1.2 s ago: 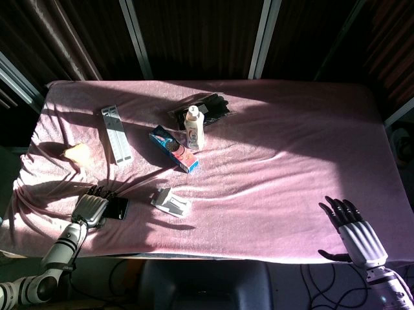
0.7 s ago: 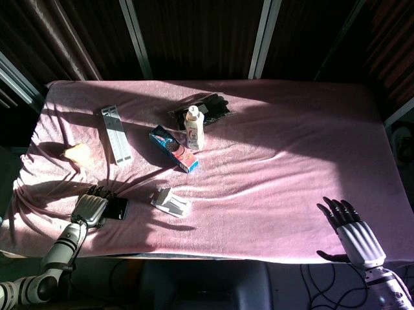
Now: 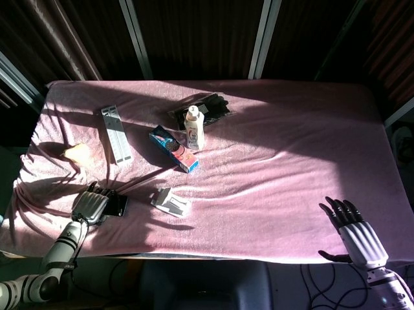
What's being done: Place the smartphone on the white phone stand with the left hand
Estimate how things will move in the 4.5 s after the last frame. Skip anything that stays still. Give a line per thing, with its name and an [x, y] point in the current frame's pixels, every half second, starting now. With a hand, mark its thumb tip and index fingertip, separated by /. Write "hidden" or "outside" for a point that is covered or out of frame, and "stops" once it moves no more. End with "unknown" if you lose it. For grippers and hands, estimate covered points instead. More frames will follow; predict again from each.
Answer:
black smartphone: [109, 204] [113, 195] [128, 191] [151, 191] [159, 190] [165, 190] [166, 192] stops
left robot hand: [105, 216]/[115, 192] [112, 208]/[120, 183] [128, 205]/[137, 177] [147, 205]/[158, 177] [155, 203]/[166, 176] [161, 203]/[172, 176] [162, 204]/[174, 178] [156, 205]/[166, 178] [127, 207]/[131, 176] [98, 209]/[95, 175]
right robot hand: [318, 252]/[319, 204] [317, 252]/[318, 204] [317, 252]/[317, 204] [317, 253]/[317, 205] [318, 252]/[319, 204] [320, 251]/[321, 203] [322, 251]/[324, 203] [323, 252]/[324, 203] [322, 248]/[326, 200] [322, 244]/[327, 196]

